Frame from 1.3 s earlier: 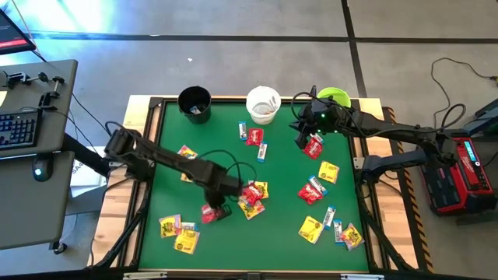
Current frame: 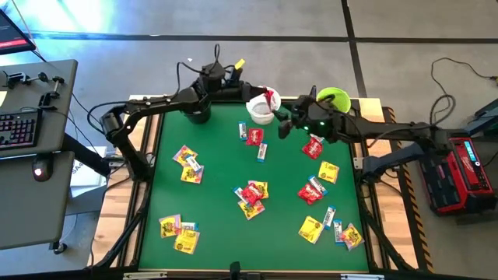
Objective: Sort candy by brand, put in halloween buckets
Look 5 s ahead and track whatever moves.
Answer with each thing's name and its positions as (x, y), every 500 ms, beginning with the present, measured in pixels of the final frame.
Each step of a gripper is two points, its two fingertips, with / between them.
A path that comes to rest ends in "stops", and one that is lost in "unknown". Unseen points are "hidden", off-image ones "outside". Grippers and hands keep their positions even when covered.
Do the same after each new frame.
red candy packet: (268, 99) (270, 97) (271, 96) (272, 94) (290, 99) (309, 103) (328, 107) hidden hidden hidden (329, 107)
robot's left gripper: (267, 90)/(267, 90) (268, 87)/(268, 87) (268, 90)/(268, 90) (268, 88)/(268, 88) (266, 83)/(267, 86) (266, 87)/(267, 90) (266, 87)/(267, 90) (265, 88)/(266, 91) (264, 91)/(265, 95) (265, 96)/(266, 100) (265, 96)/(266, 101)
robot's right gripper: (273, 110)/(280, 103) (261, 102)/(272, 95) (264, 95)/(267, 93) (268, 94)/(269, 93) (301, 83)/(302, 83) (335, 93)/(335, 93) (341, 102)/(342, 102) (332, 99)/(341, 100) (307, 113)/(308, 113) (300, 146)/(306, 142) (306, 146)/(315, 142)

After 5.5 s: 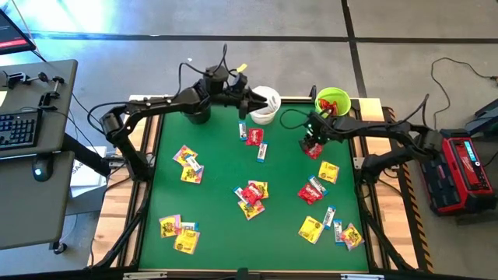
red candy packet: (313, 149) (312, 152) (310, 152) (301, 142) (292, 123) (292, 122) (292, 122) (291, 122) (294, 116) (320, 96) (329, 100)
robot's right gripper: (307, 141)/(316, 137) (306, 145)/(313, 142) (307, 145)/(307, 145) (301, 133)/(301, 133) (300, 117)/(300, 117) (295, 130)/(299, 123) (297, 131)/(301, 124) (299, 127)/(299, 127) (300, 124)/(300, 124) (331, 104)/(331, 104) (334, 109)/(334, 109)

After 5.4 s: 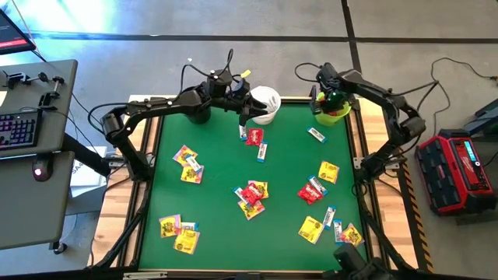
robot's left gripper: (267, 107)/(268, 113) (267, 108)/(268, 113) (267, 109)/(268, 114) (267, 109)/(268, 114) (266, 110)/(267, 115) (258, 131)/(258, 137) (243, 170)/(242, 172) (248, 185)/(250, 191) (246, 186)/(248, 195) (245, 189)/(246, 196) (241, 187)/(241, 187)
robot's right gripper: (325, 113)/(329, 112) (321, 103)/(328, 101) (326, 110)/(327, 110) (326, 101)/(326, 101) (324, 106)/(324, 106) (325, 94)/(325, 94) (312, 117)/(312, 117) (308, 133)/(308, 133) (306, 137)/(306, 137) stops

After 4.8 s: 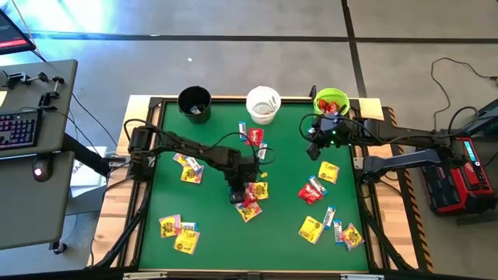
red candy packet: (248, 195) (255, 171) (261, 151) (261, 148) (260, 146) (260, 149) (261, 149) (264, 139) (267, 128) (285, 116) (325, 101)
robot's left gripper: (241, 192)/(241, 193) (244, 171)/(244, 171) (254, 145)/(254, 145) (254, 145)/(254, 145) (254, 145)/(254, 145) (254, 149)/(254, 149) (254, 150)/(254, 150) (254, 149)/(254, 149) (251, 134)/(252, 140) (247, 121)/(248, 128) (246, 120)/(248, 127)
robot's right gripper: (305, 137)/(305, 137) (298, 141)/(299, 140) (273, 148)/(274, 144) (263, 149)/(265, 143) (266, 147)/(268, 140) (261, 152)/(261, 147) (260, 154)/(260, 149) (260, 152)/(260, 152) (259, 144)/(259, 144) (290, 108)/(290, 108) (333, 93)/(334, 92)

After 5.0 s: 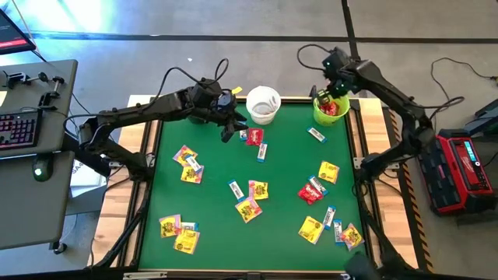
robot's left gripper: (246, 120)/(248, 127) (246, 118)/(248, 125) (244, 118)/(247, 125) (250, 132)/(252, 139) (250, 138)/(252, 146) (249, 136)/(251, 144) (248, 138)/(250, 143) (249, 143)/(249, 143) (251, 136)/(251, 136) (251, 136)/(252, 140) (246, 145)/(247, 148)
robot's right gripper: (333, 93)/(334, 92) (337, 102)/(338, 101) (327, 102)/(334, 100) (319, 88)/(319, 88) (320, 94)/(320, 94) (318, 96)/(318, 96) (318, 96)/(318, 96) (318, 96)/(318, 96) (300, 114)/(300, 114) (288, 128)/(290, 122) (288, 127)/(291, 121)

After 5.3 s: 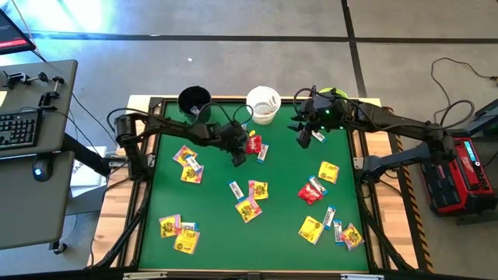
red candy packet: (253, 144) (253, 144) (254, 144) (255, 145) (259, 148) (263, 149) (266, 150) (274, 139) (282, 128) (323, 103) (327, 104)
robot's left gripper: (243, 147)/(247, 153) (245, 142)/(249, 150) (246, 146)/(250, 153) (248, 149)/(248, 149) (252, 151)/(252, 151) (257, 153)/(257, 153) (260, 154)/(260, 154) (261, 152)/(261, 153) (263, 132)/(263, 136) stops
robot's right gripper: (288, 126)/(291, 120) (288, 124)/(292, 118) (288, 124)/(291, 118) (288, 124)/(291, 117) (287, 123)/(290, 116) (273, 150)/(273, 142) (265, 158)/(265, 150) (264, 154)/(264, 153) (284, 130)/(284, 129) (332, 97)/(332, 96) (329, 100)/(329, 100)

